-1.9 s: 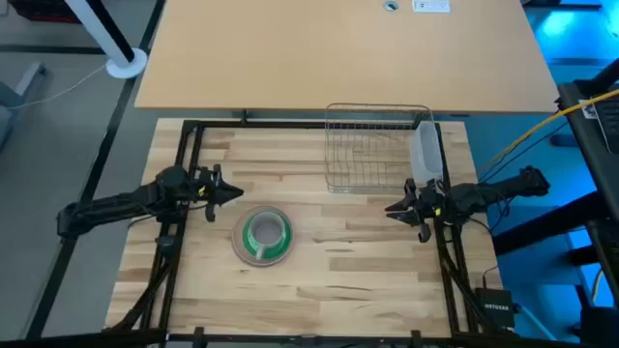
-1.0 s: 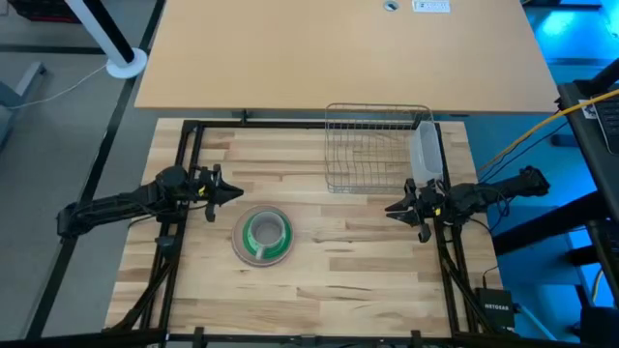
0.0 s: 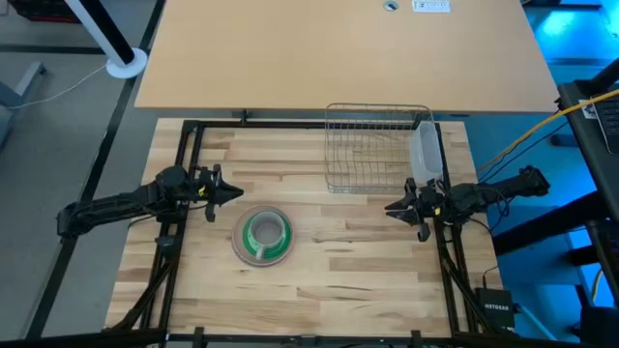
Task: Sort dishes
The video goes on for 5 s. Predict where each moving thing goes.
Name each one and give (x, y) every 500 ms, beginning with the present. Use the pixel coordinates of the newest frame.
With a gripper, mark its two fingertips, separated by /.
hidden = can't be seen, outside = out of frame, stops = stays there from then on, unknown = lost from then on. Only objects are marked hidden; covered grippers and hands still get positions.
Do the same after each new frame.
robot's left gripper: (244, 193)/(244, 194) (244, 193)/(244, 194) (234, 217)/(234, 217) (248, 234)/(248, 234) (271, 274)/(271, 275) (264, 303)/(262, 310) (257, 276)/(258, 280) (256, 270)/(259, 277) (259, 252)/(265, 260) (262, 249)/(268, 256) (266, 253)/(267, 256)

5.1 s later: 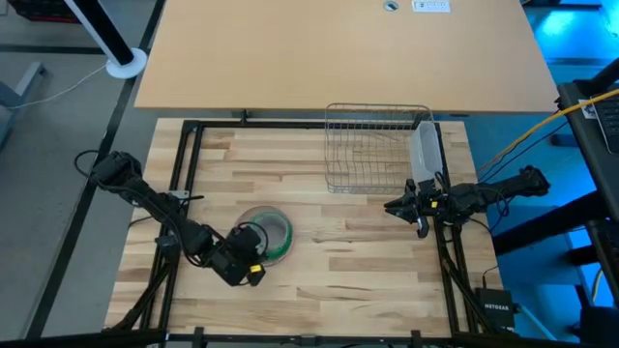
grey mug: (270, 232) (268, 207) (272, 175) (277, 144) (265, 145) stops
robot's left gripper: (267, 256)/(269, 258) (262, 223)/(263, 225) (246, 176)/(249, 178) (269, 157)/(271, 159) (258, 157)/(260, 158) (254, 155)/(259, 159) (247, 162)/(255, 167) (241, 190)/(246, 195) (248, 231)/(249, 237) (256, 254)/(255, 264) (257, 246)/(255, 258)

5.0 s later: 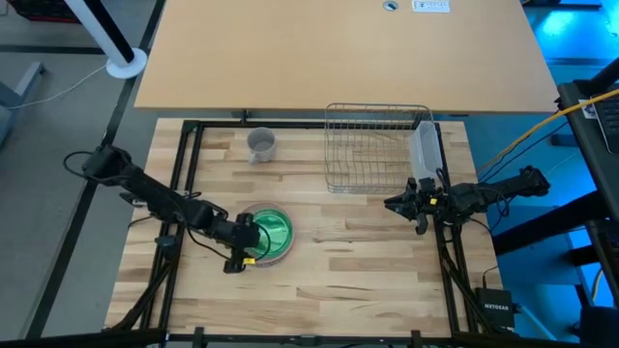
translucent green plate: (267, 234) (267, 234) (268, 234) (270, 232) (271, 231) (272, 239) (276, 245) (282, 251) (297, 261) (301, 261) (302, 255)
robot's left gripper: (257, 246)/(255, 258) (255, 241)/(253, 253) (254, 241)/(249, 253) (259, 238)/(255, 248) (258, 242)/(258, 243) (265, 259)/(265, 259) (264, 268)/(264, 268) (272, 272)/(272, 272) (284, 276)/(284, 276) (286, 276)/(286, 276) (290, 270)/(290, 270)
robot's right gripper: (386, 205)/(385, 202) (386, 205)/(385, 202) (386, 205)/(385, 202) (386, 205)/(385, 202) (386, 205)/(385, 202) (386, 206)/(385, 203) (386, 207)/(385, 204) (382, 215)/(381, 211) (346, 229)/(345, 224) (321, 251)/(320, 245) (321, 254)/(319, 249)

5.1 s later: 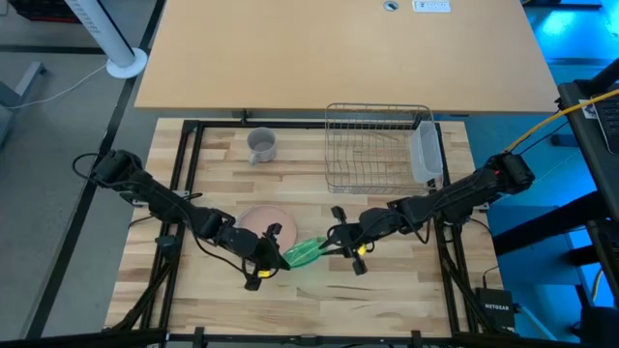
translucent green plate: (303, 253) (301, 253) (300, 253) (300, 252) (304, 245) (266, 226) (264, 232) (262, 238) (260, 245) stops
robot's left gripper: (290, 269)/(290, 269) (292, 269)/(292, 269) (292, 269)/(292, 269) (294, 263)/(294, 263) (291, 259)/(291, 259) (260, 243)/(260, 243) (258, 255)/(258, 255) (258, 261)/(258, 263) (256, 267)/(256, 268) stops
robot's right gripper: (321, 254)/(319, 249) (320, 251)/(318, 246) (315, 253)/(314, 247) (309, 259)/(307, 254) stops

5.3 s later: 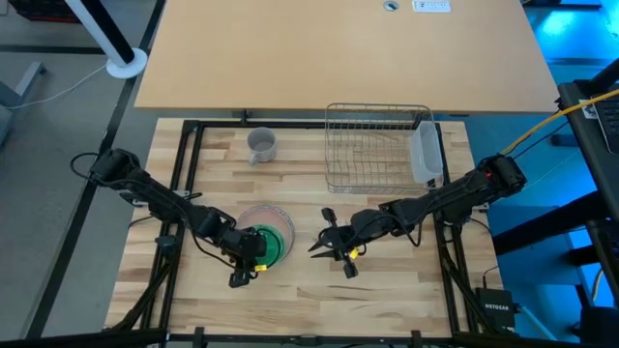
translucent green plate: (261, 246) (265, 248) (268, 254) (272, 251) (276, 251) (284, 257) (290, 260) (294, 259) stops
robot's left gripper: (258, 270)/(258, 270) (261, 272)/(261, 272) (263, 276)/(263, 276) (269, 266)/(269, 266) (270, 260)/(270, 260) (274, 261)/(274, 261) (277, 261)/(277, 261) stops

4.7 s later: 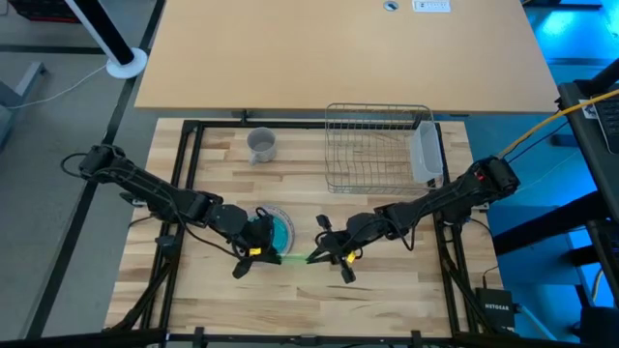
translucent green plate: (295, 258) (300, 257) (309, 235) (325, 166) (334, 146) (331, 139) (328, 145) (328, 142) (332, 139) (335, 147) (332, 146)
robot's left gripper: (281, 262)/(281, 263) (281, 263)/(281, 263) (299, 232)/(299, 232) (314, 159)/(314, 159) (331, 139)/(331, 139) (327, 135)/(327, 135) (325, 142)/(325, 142) (326, 138)/(326, 138) (331, 137)/(331, 137) stops
robot's right gripper: (306, 261)/(305, 259) (305, 259)/(301, 248) (326, 215)/(325, 202) (382, 141)/(387, 126) (436, 117)/(443, 105) (429, 137)/(435, 126) (410, 153)/(416, 142) (397, 155)/(404, 145) (394, 155)/(400, 145) (394, 158)/(400, 148) (392, 163)/(398, 152)

